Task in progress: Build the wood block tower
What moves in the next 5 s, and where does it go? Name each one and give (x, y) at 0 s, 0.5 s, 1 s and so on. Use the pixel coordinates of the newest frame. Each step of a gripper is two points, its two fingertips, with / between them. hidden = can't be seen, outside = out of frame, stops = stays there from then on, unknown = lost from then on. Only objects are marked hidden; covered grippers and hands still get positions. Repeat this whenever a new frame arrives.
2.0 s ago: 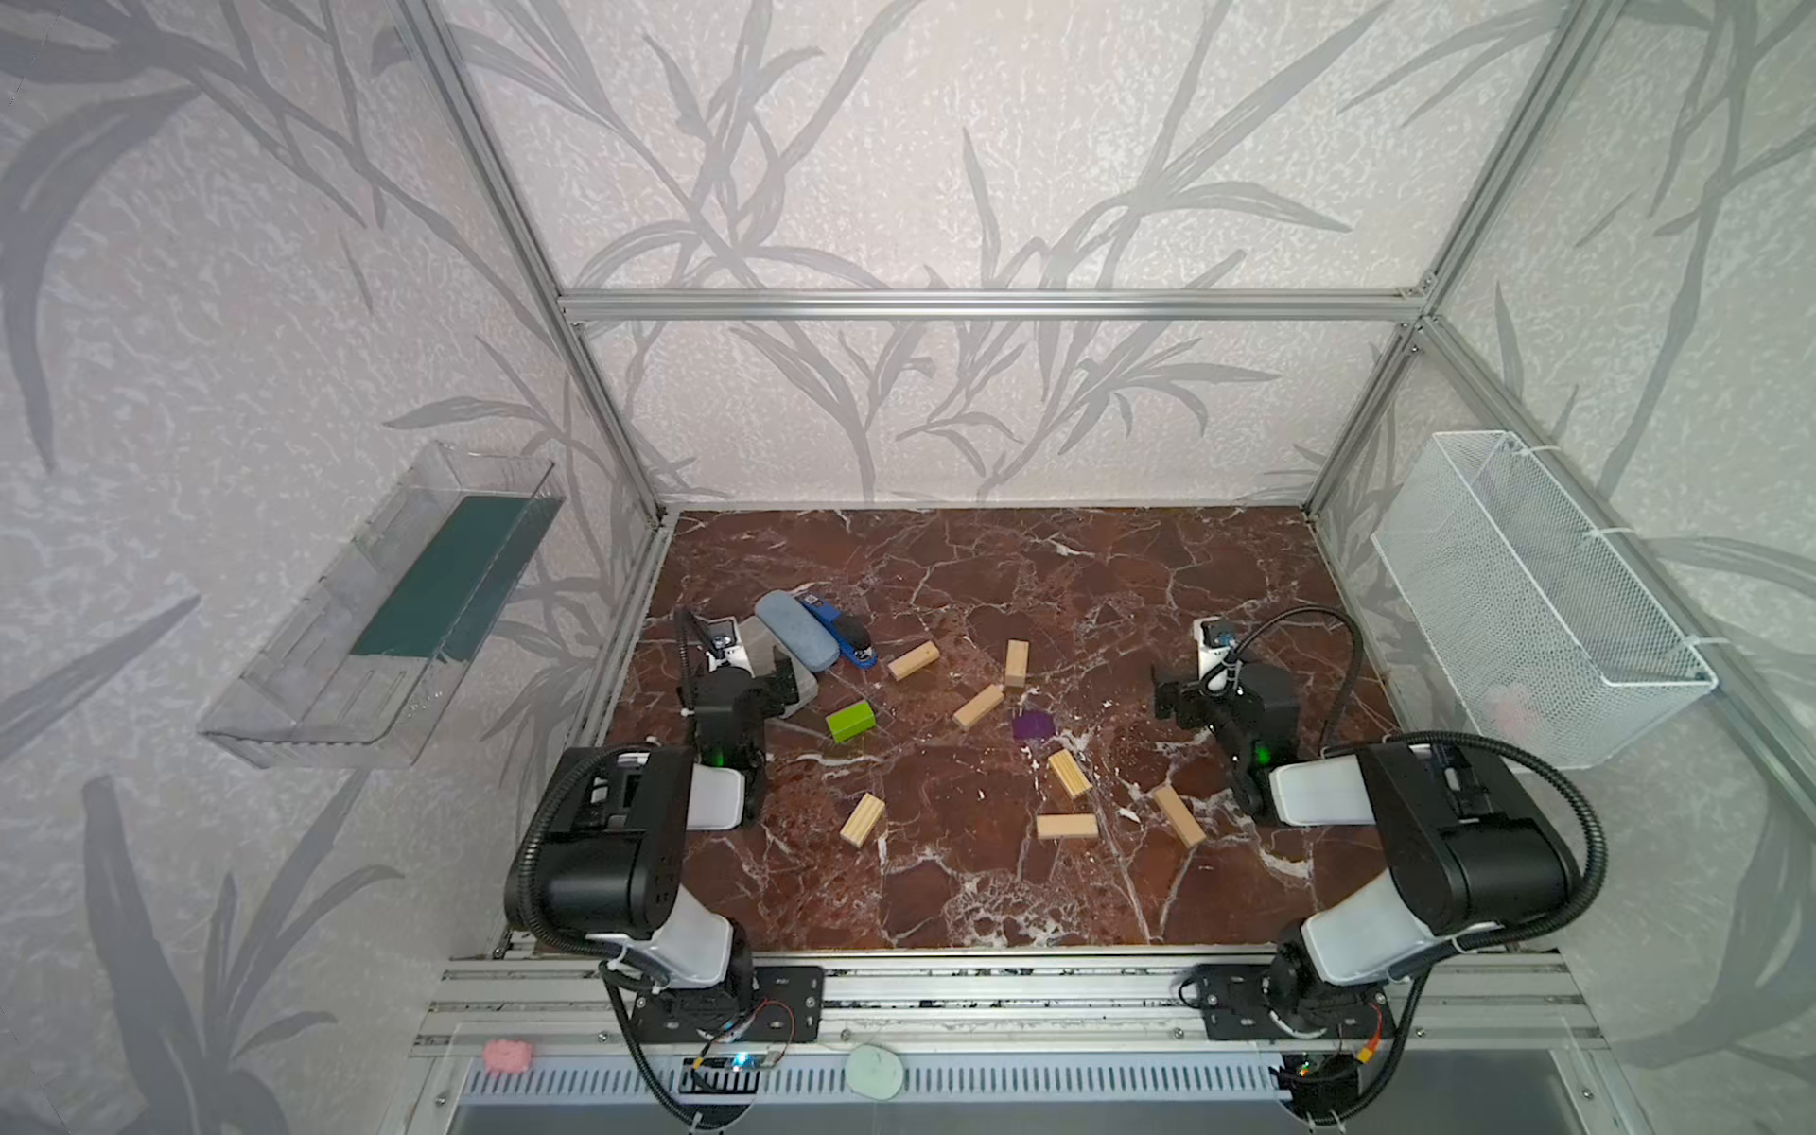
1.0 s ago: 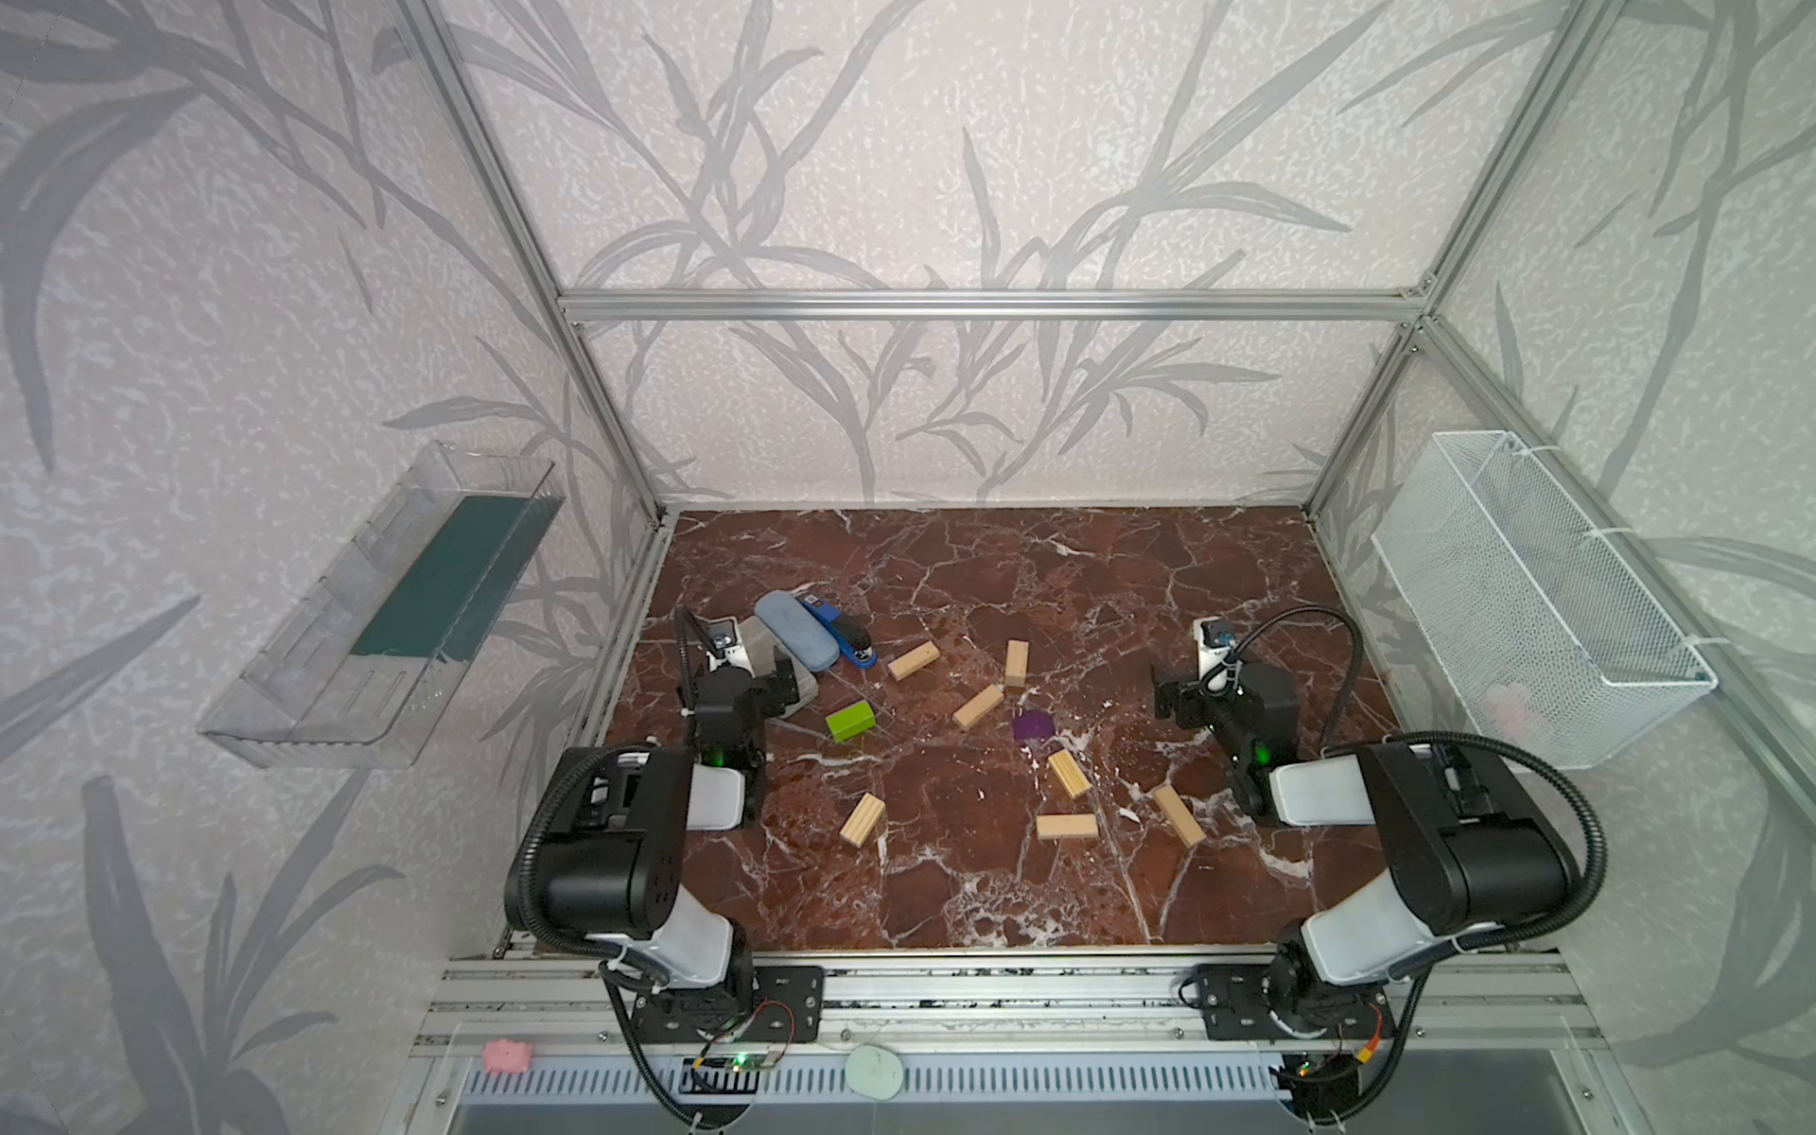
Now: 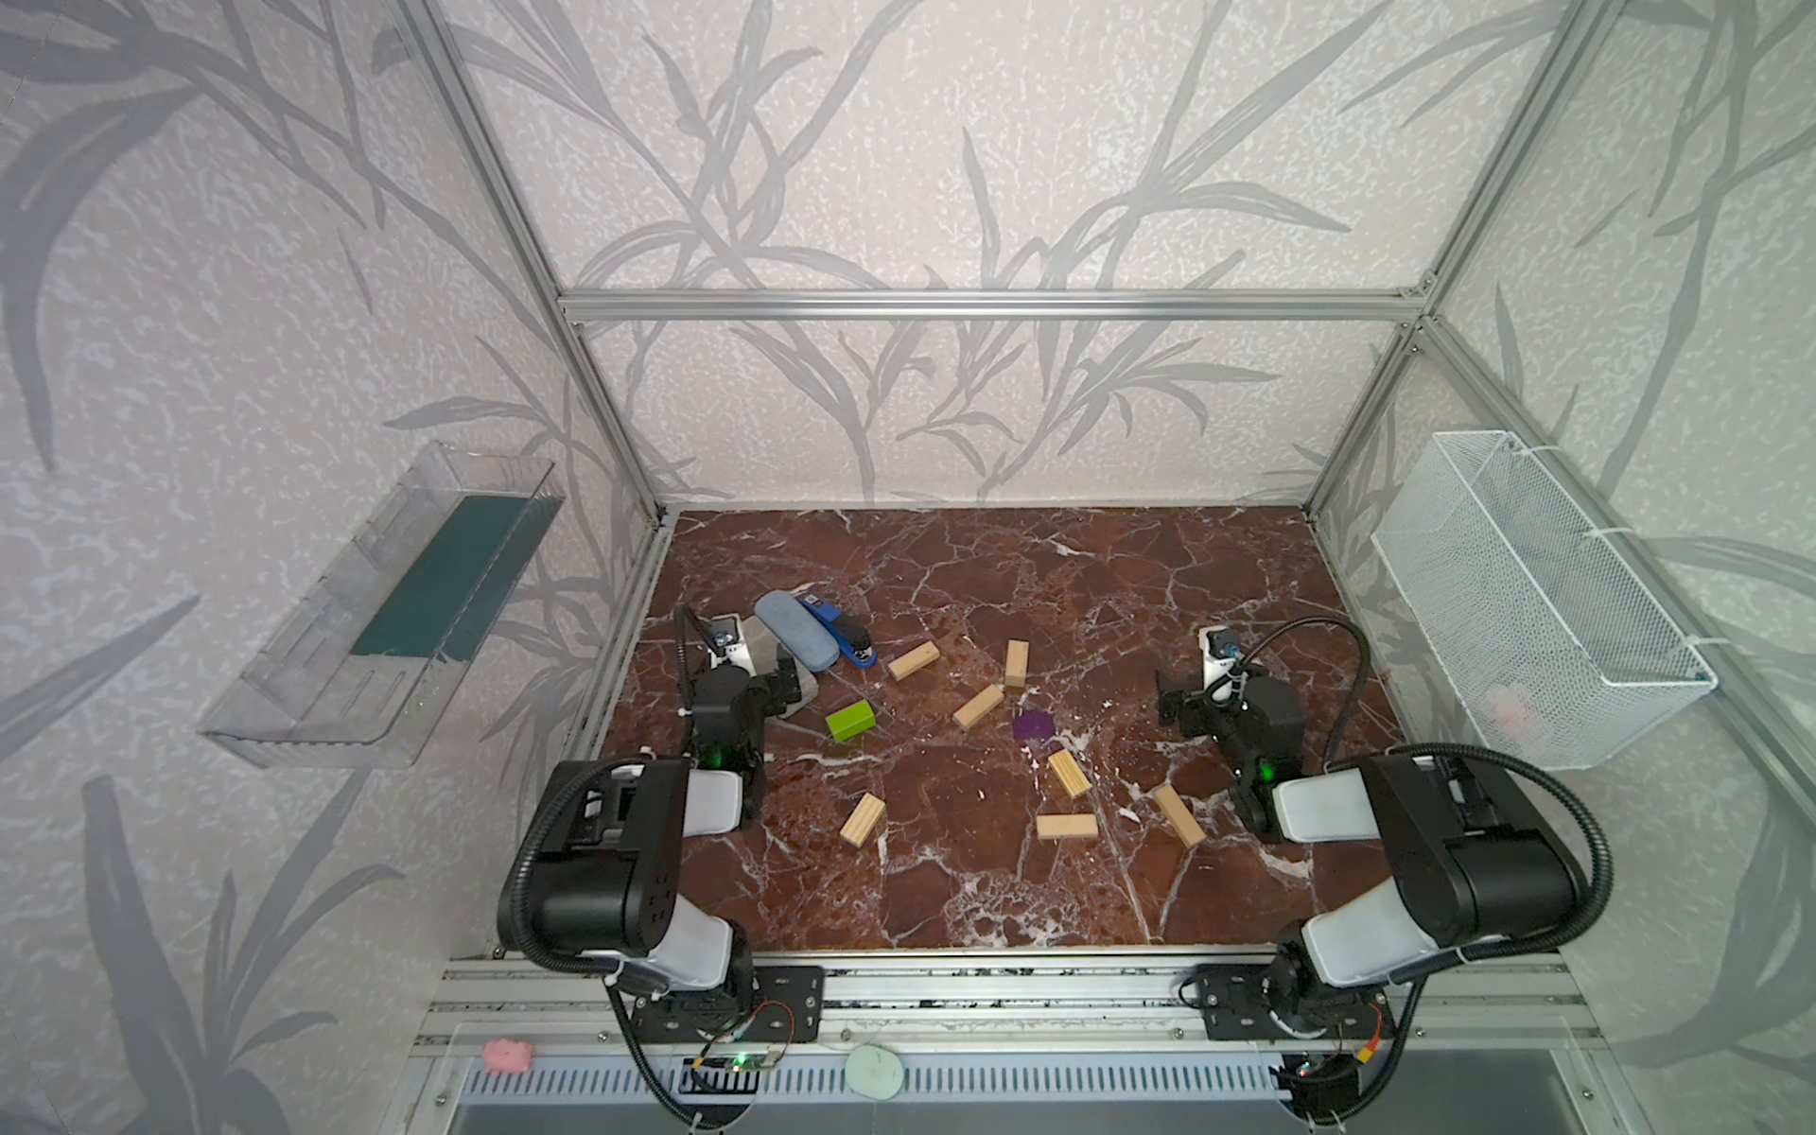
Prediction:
wooden block: (979, 704) (979, 704) (979, 704) (979, 704) (979, 704) hidden hidden hidden (965, 726) (958, 760) (958, 783)
robot's left gripper: (707, 659)/(778, 648) (703, 629)/(775, 612) (743, 654)/(798, 622) (851, 673)/(914, 668) (930, 690)/(984, 707) (957, 696)/(997, 716) (967, 693)/(996, 708) (971, 702)/(989, 710) (964, 718)/(978, 721) (955, 760)/(968, 761) (956, 784)/(969, 785)
robot's right gripper: (1156, 671)/(1224, 659) (1189, 614)/(1263, 618) (1164, 665)/(1225, 683) (1082, 723)/(1144, 718) (1057, 753)/(1117, 734) (1061, 740)/(1123, 722) (1063, 737)/(1125, 718) (1049, 739)/(1106, 715) (1029, 756)/(1081, 723) stops

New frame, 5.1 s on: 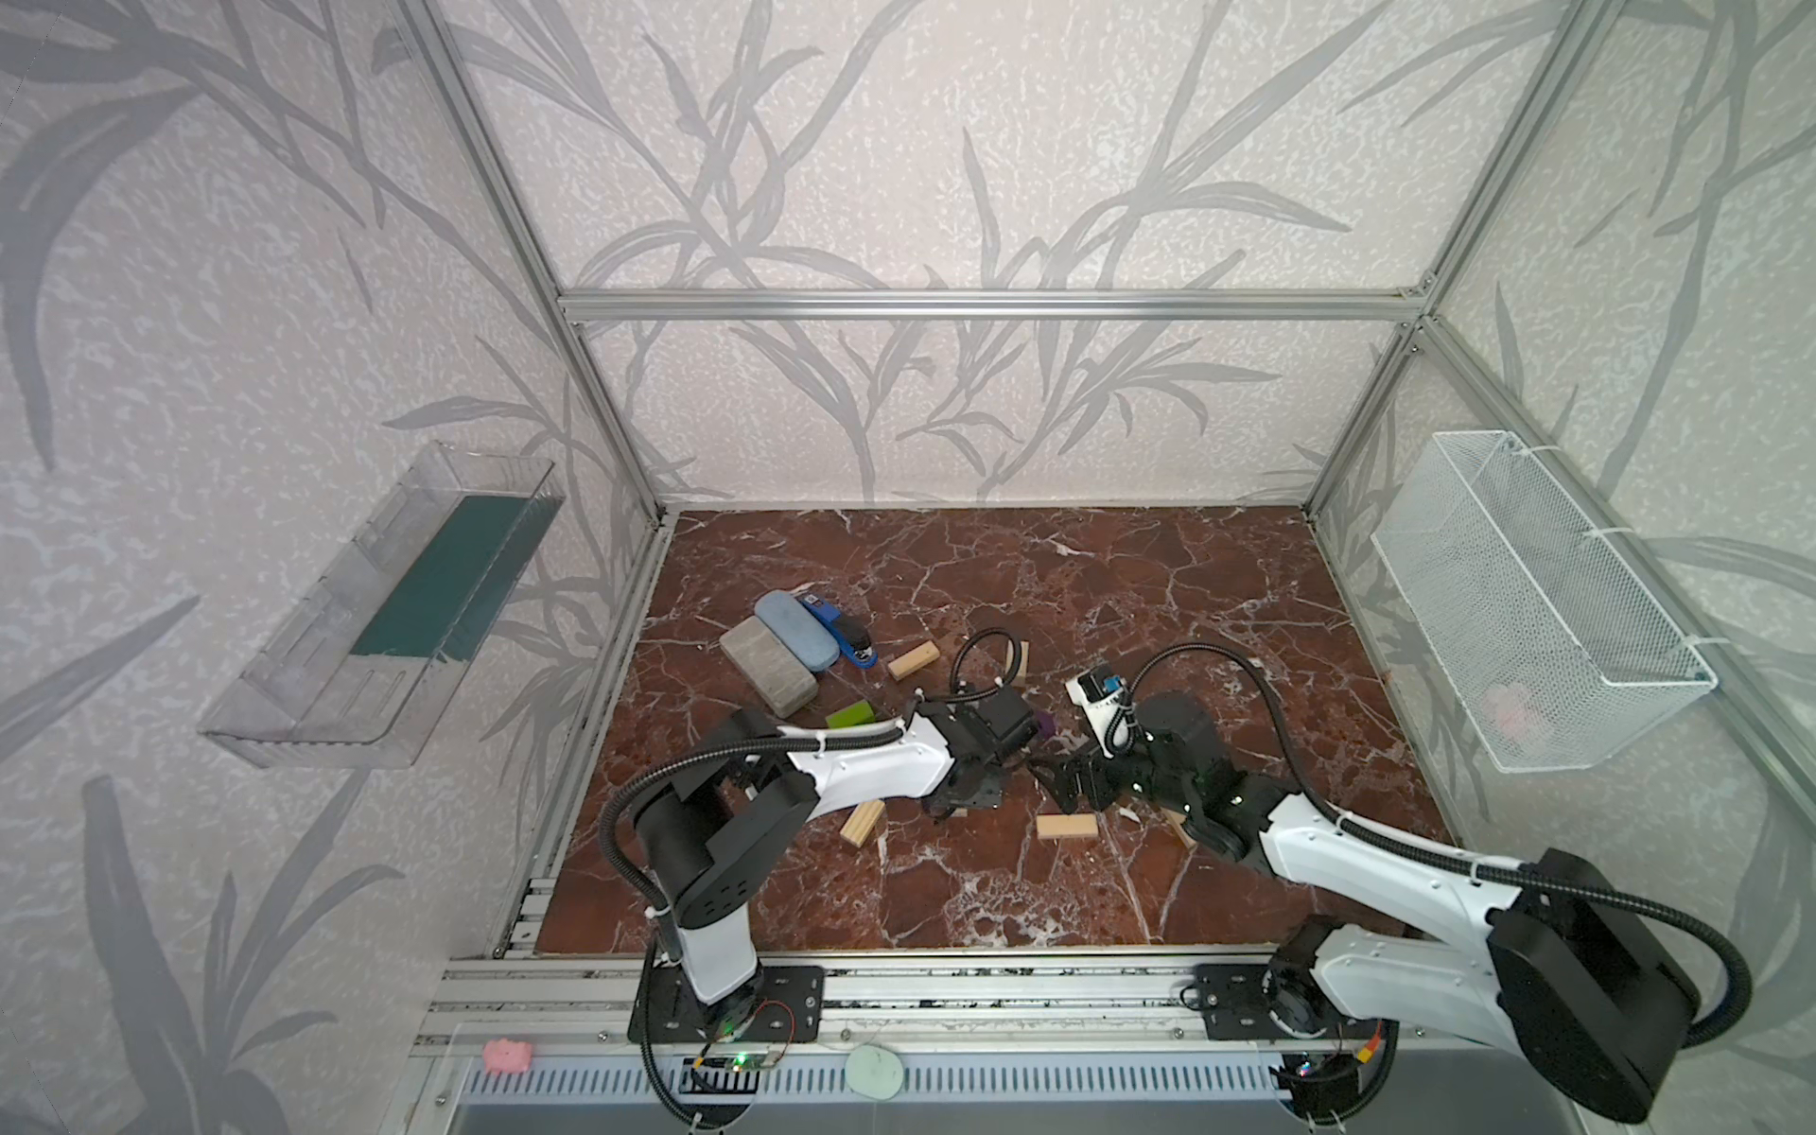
robot's left gripper: (954, 785)/(968, 786) (950, 787)/(973, 787) (947, 787)/(972, 787) (939, 781)/(982, 781) (930, 756)/(995, 759) (918, 761)/(990, 765) (907, 760)/(980, 762) (902, 762)/(974, 762) stops
robot's right gripper: (1027, 765)/(1077, 729) (1029, 764)/(1079, 727) (1029, 764)/(1079, 727) (1031, 754)/(1086, 722) (1053, 783)/(1115, 758) (1032, 825)/(1089, 796) (1022, 830)/(1078, 803) (1024, 851)/(1071, 826) (1032, 867)/(1077, 840) (1029, 857)/(1075, 823) (1024, 886)/(1057, 857)

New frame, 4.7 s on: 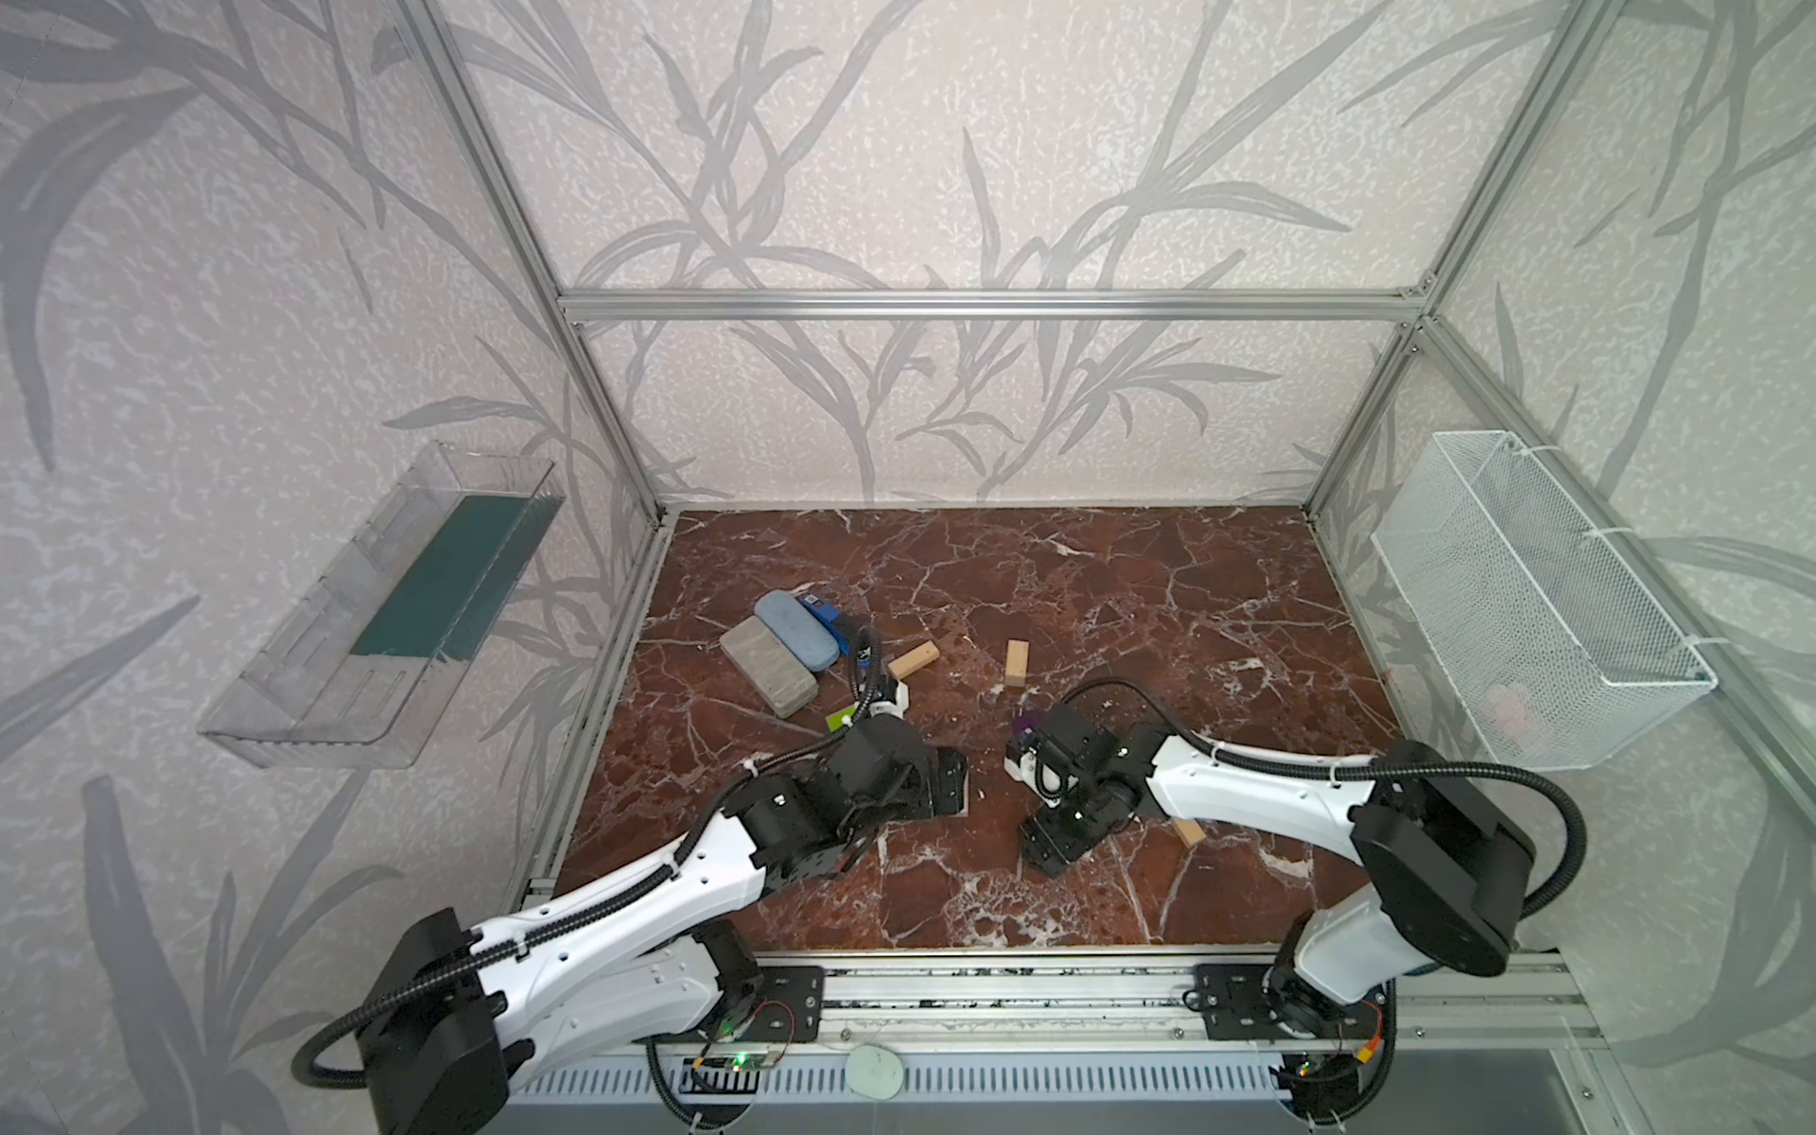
wooden block: hidden hidden (1053, 834) hidden (1004, 809) (996, 792) stops
robot's right gripper: (1026, 865)/(1068, 831) (1026, 882)/(1057, 861) (1042, 877)/(1063, 867) (1042, 862)/(1060, 855) (1002, 822)/(1020, 819) (985, 797)/(1003, 796) (978, 790)/(1004, 789) (997, 782)/(1017, 783) (990, 785)/(1005, 785) stops

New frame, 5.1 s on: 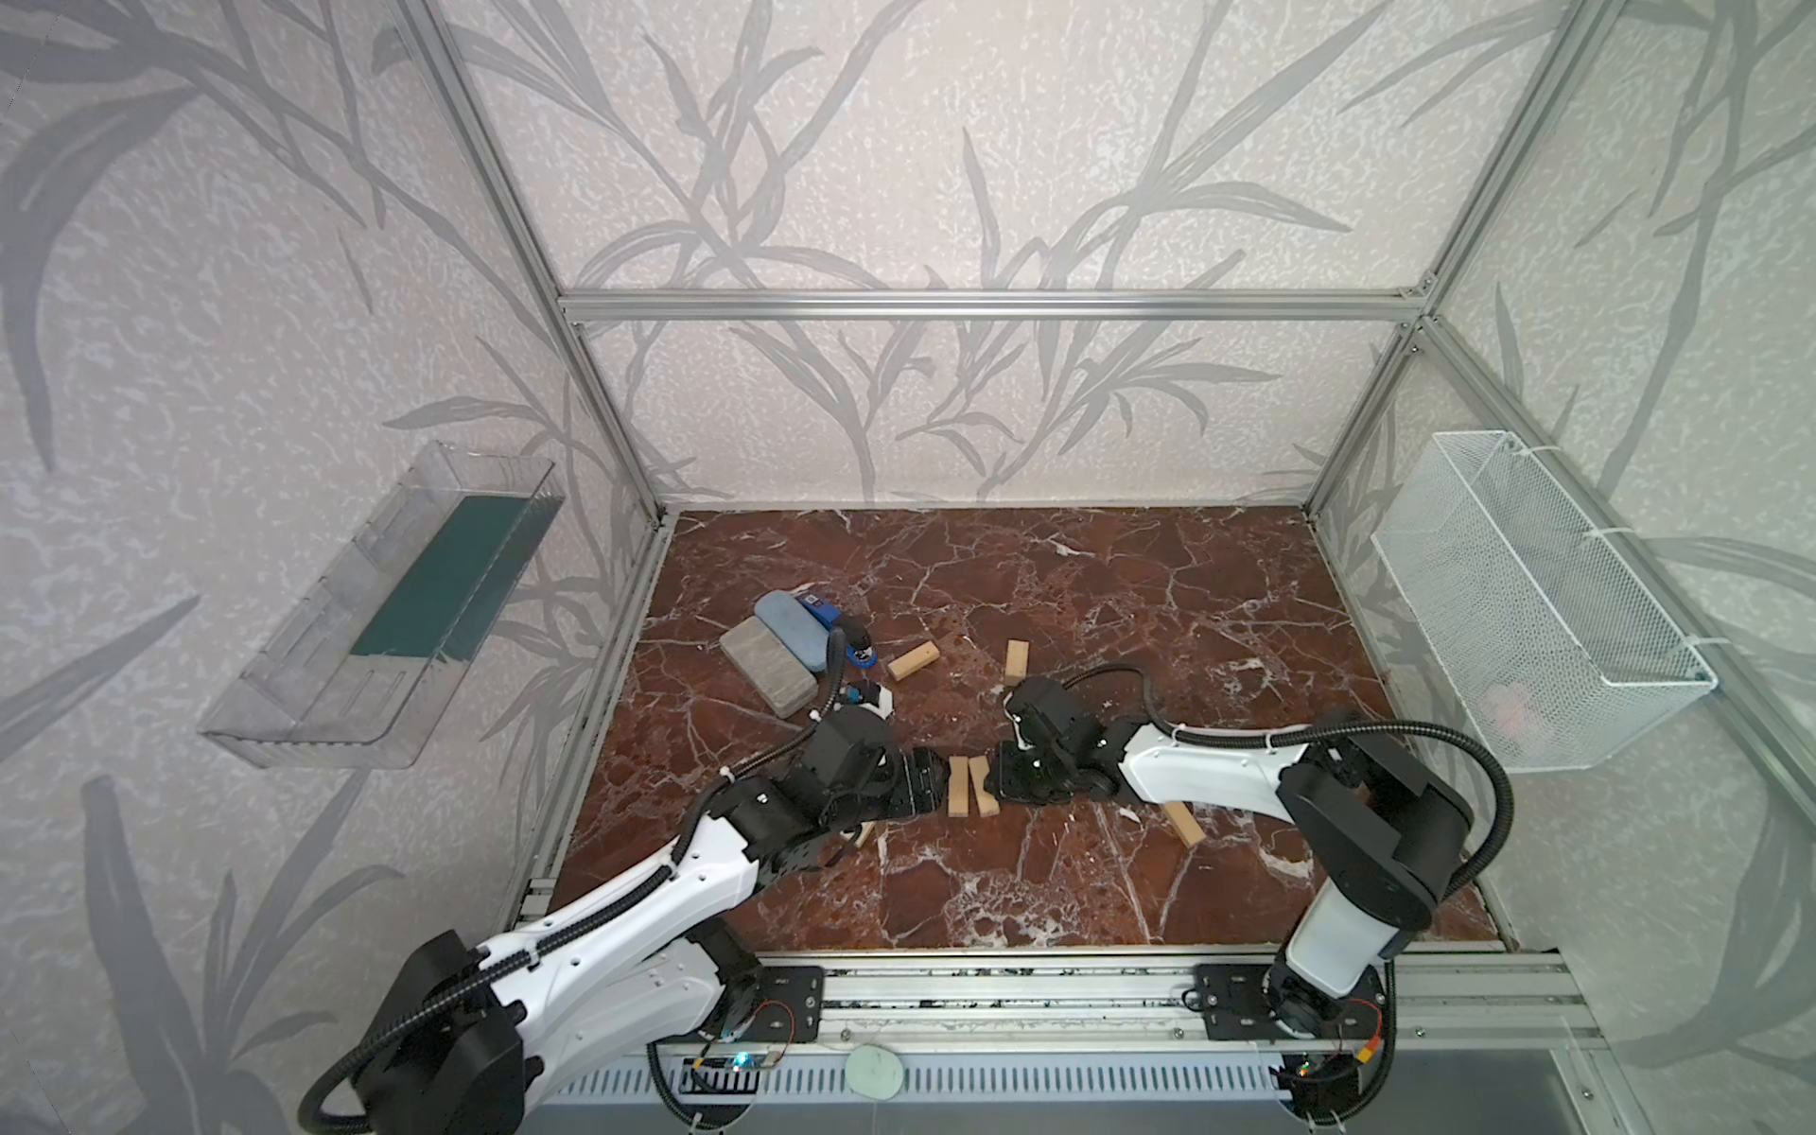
robot's left gripper: (892, 775)/(947, 768) (892, 775)/(947, 768) (892, 775)/(947, 768) (892, 775)/(947, 768) (892, 776)/(947, 769) (887, 751)/(944, 752) (897, 689)/(951, 702) (919, 655)/(964, 671) (908, 649)/(952, 660) (913, 659)/(954, 668) (920, 663)/(947, 668)
robot's right gripper: (983, 787)/(993, 788) (980, 788)/(990, 790) (980, 783)/(990, 785) (977, 785)/(985, 787) (979, 772)/(991, 775) (986, 759)/(1007, 761) (1024, 728)/(1061, 720) (1030, 757)/(1070, 734) stops

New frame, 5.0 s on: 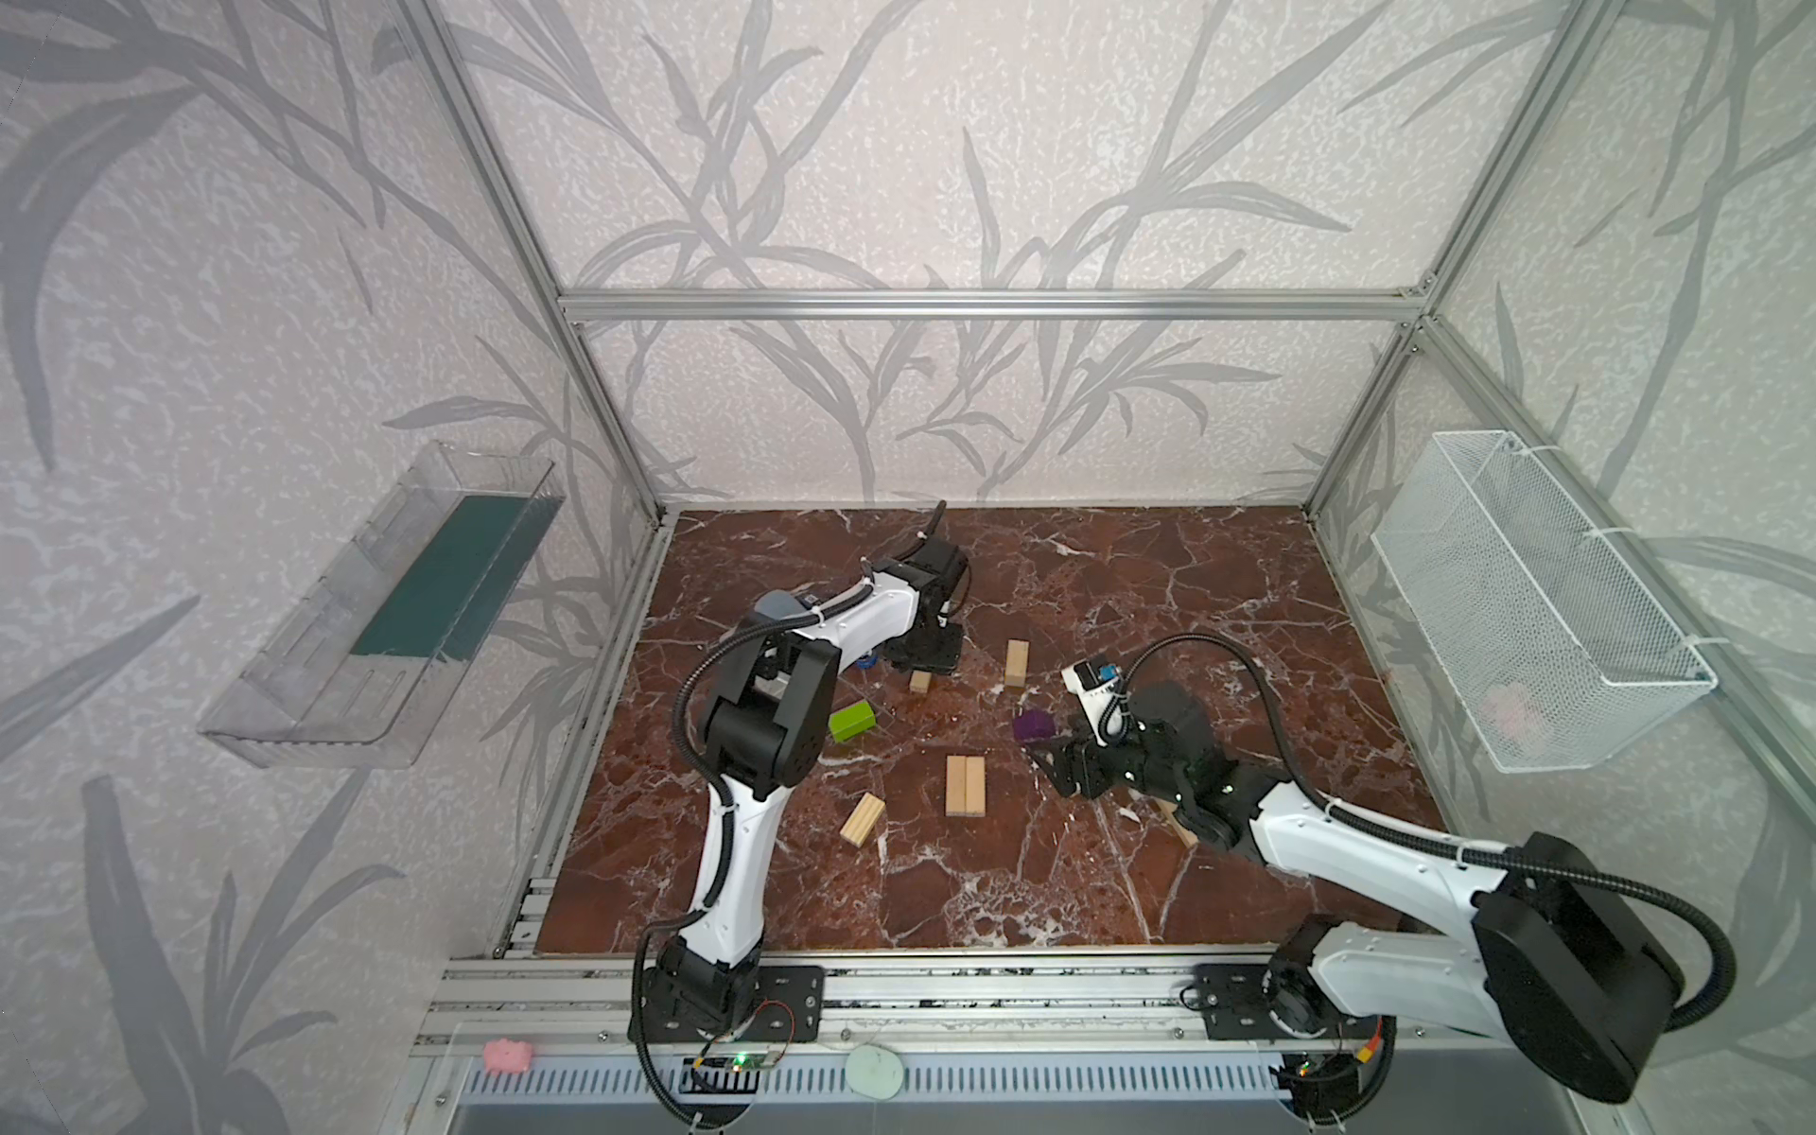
wooden block: (922, 667) (922, 667) (925, 670) (931, 694) (942, 733) (954, 771) stops
robot's left gripper: (920, 663)/(947, 668) (920, 662)/(940, 666) (923, 665)/(939, 668) (928, 682)/(941, 683) (942, 722)/(955, 723) (949, 770)/(962, 771) stops
robot's right gripper: (1027, 748)/(1068, 722) (1026, 750)/(1068, 724) (1024, 752)/(1068, 725) (1021, 755)/(1070, 724) (1022, 762)/(1071, 729) (1042, 792)/(1089, 759) stops

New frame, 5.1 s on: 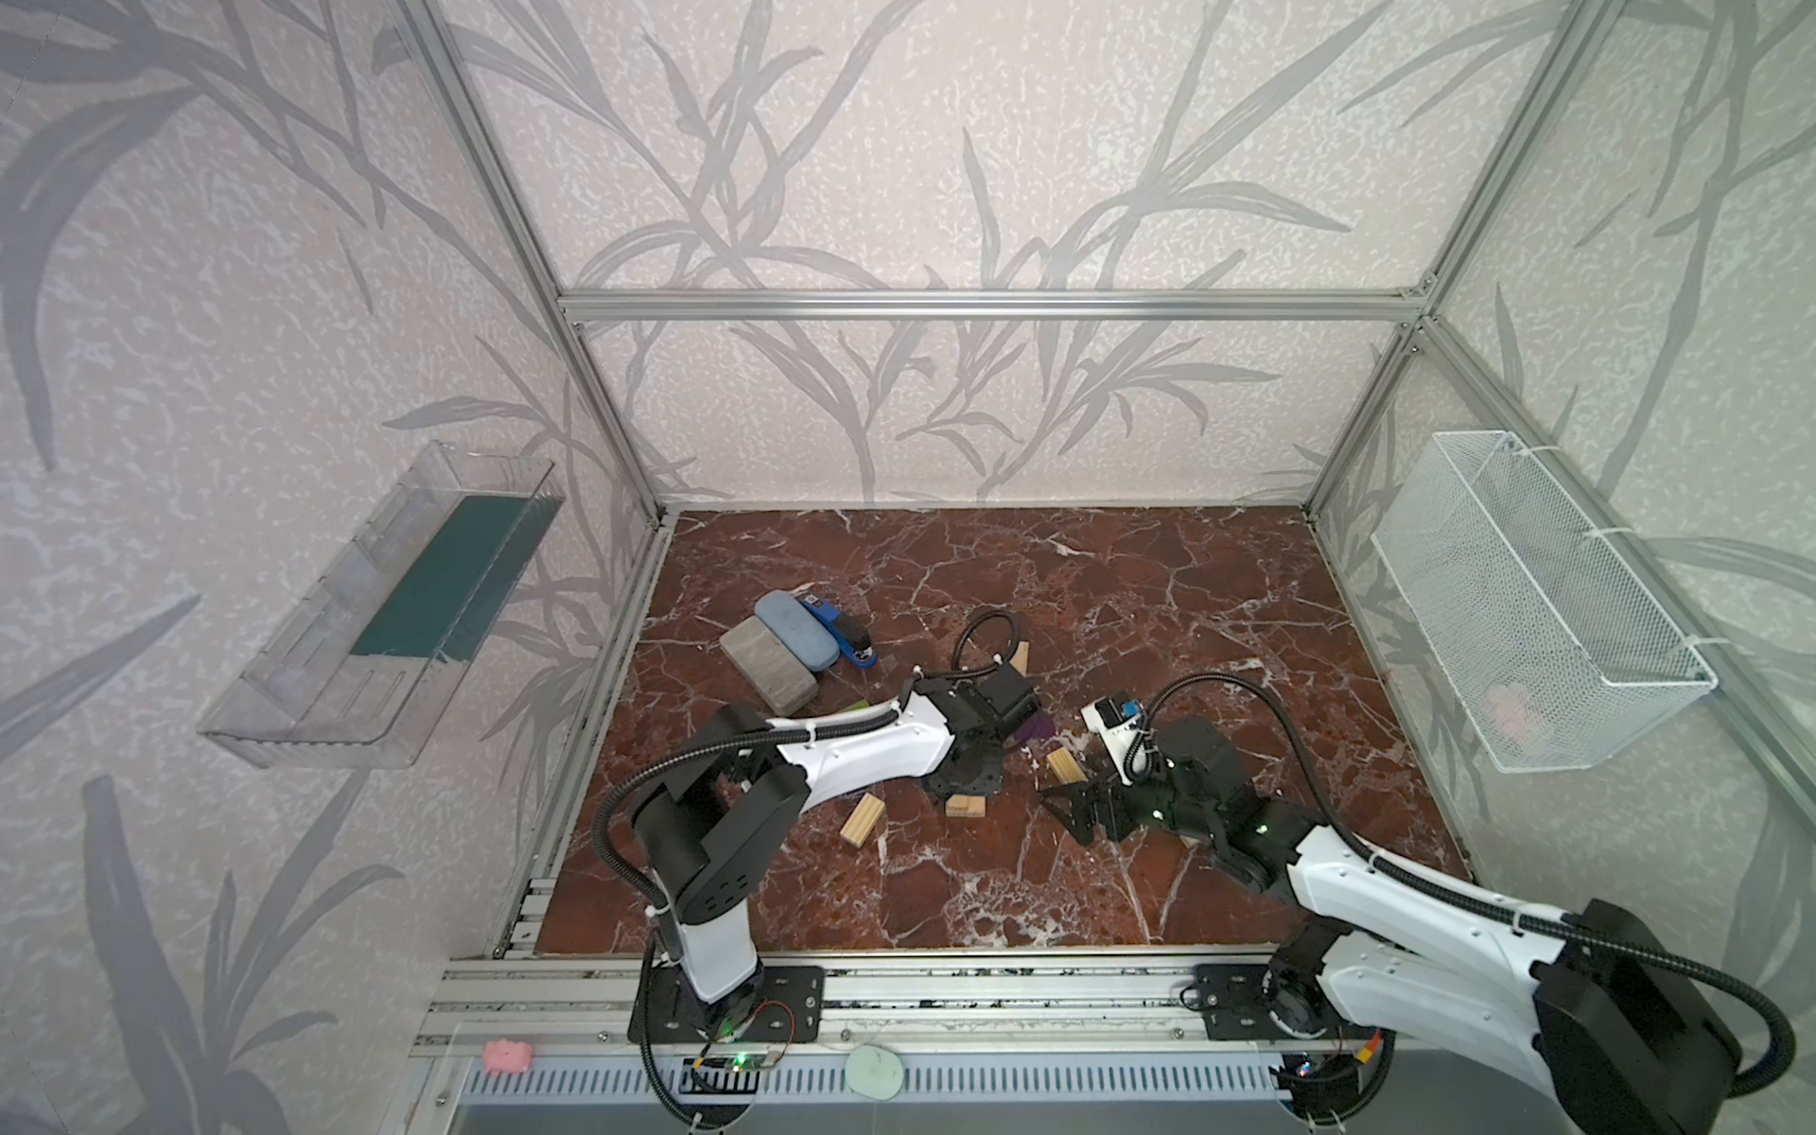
robot's right gripper: (1040, 795)/(1086, 762) (1040, 795)/(1086, 762) (1040, 796)/(1086, 762) (1039, 796)/(1086, 763) (1042, 791)/(1091, 760) (1081, 756)/(1147, 741) (1130, 778)/(1199, 787) (1127, 800)/(1181, 808) (1136, 829)/(1173, 829) stops

